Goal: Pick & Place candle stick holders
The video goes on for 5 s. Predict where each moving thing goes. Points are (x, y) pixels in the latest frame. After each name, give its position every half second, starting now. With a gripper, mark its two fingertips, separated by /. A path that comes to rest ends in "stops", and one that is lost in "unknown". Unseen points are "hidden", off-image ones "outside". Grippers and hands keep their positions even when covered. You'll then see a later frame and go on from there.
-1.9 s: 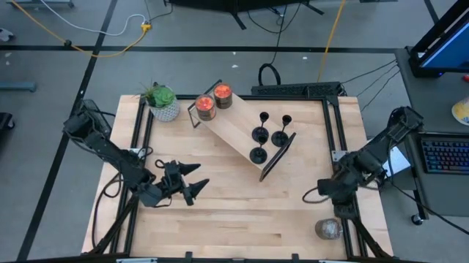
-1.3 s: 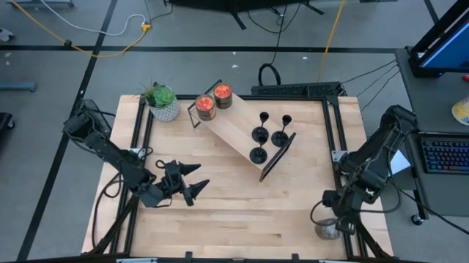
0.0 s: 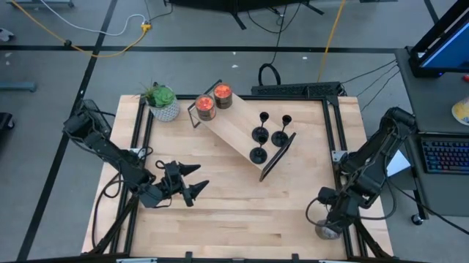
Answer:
gray candle in glass jar: (328, 229) (328, 229) (328, 229) (325, 228) (308, 231) (278, 233) (249, 234) (236, 228) (232, 225) (231, 223) (230, 221)
robot's left gripper: (202, 167)/(209, 182) (202, 167)/(209, 182) (202, 167)/(209, 182) (202, 167)/(209, 182) (202, 167)/(209, 182) (203, 168)/(210, 184) (211, 177)/(214, 194) (214, 188)/(212, 206) (218, 195)/(214, 217) (228, 208)/(222, 229) (238, 217)/(232, 238)
robot's right gripper: (332, 225)/(337, 215) (333, 221)/(339, 212) (332, 222)/(337, 216) (333, 220)/(335, 218) (319, 225)/(320, 225) (286, 222)/(286, 222) (256, 224)/(256, 224) (244, 219)/(244, 218) (240, 215)/(240, 215) (239, 212)/(239, 212) (237, 210)/(237, 210)

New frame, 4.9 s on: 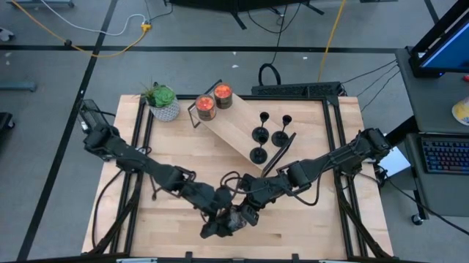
gray candle in glass jar: (230, 221) (232, 221) (231, 220) (230, 220) (228, 194) (227, 162) (230, 135) (231, 126) (232, 120) stops
robot's left gripper: (236, 214)/(231, 236) (239, 215)/(233, 237) (239, 212)/(236, 233) (239, 214)/(236, 232) (236, 209)/(236, 227) (233, 158)/(244, 172) (229, 124)/(246, 132) (226, 108)/(243, 113) (229, 111)/(246, 117) (227, 109)/(245, 114) (227, 108)/(245, 114)
robot's right gripper: (237, 210)/(237, 210) (237, 211)/(237, 211) (237, 210)/(237, 210) (235, 212)/(235, 212) (249, 223)/(250, 221) (287, 222)/(287, 222) (310, 206)/(310, 206) (313, 203)/(313, 203) (308, 196)/(308, 196) stops

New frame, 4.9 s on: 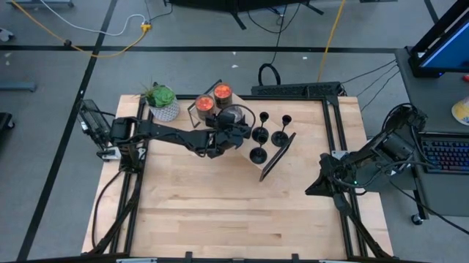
robot's left gripper: (227, 109)/(245, 114) (226, 102)/(245, 108) (222, 101)/(240, 109) (229, 133)/(238, 139) (238, 132)/(242, 134) (242, 127)/(245, 129) (237, 122)/(240, 124) (240, 127)/(243, 129) (227, 150)/(229, 153) (219, 162)/(220, 166) (221, 164)/(222, 168)
robot's right gripper: (306, 193)/(306, 193) (306, 193)/(306, 193) (306, 193)/(306, 193) (306, 193)/(306, 193) (306, 193)/(306, 193) (306, 193)/(306, 193) (305, 190)/(305, 190) (305, 190)/(305, 190) (309, 186)/(309, 185) (307, 198)/(307, 198) (322, 194)/(322, 194)

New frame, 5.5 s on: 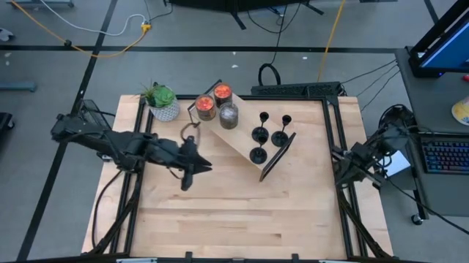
robot's left gripper: (213, 165)/(213, 169) (193, 160)/(193, 164) (192, 165)/(191, 168) (194, 158)/(193, 162) (194, 149)/(194, 153) (194, 150)/(193, 153) (188, 153)/(187, 156) stops
robot's right gripper: (336, 185)/(335, 185) (329, 189)/(329, 189) (321, 202)/(321, 202) (306, 193)/(306, 193) (297, 180)/(297, 179) (293, 172)/(293, 172) stops

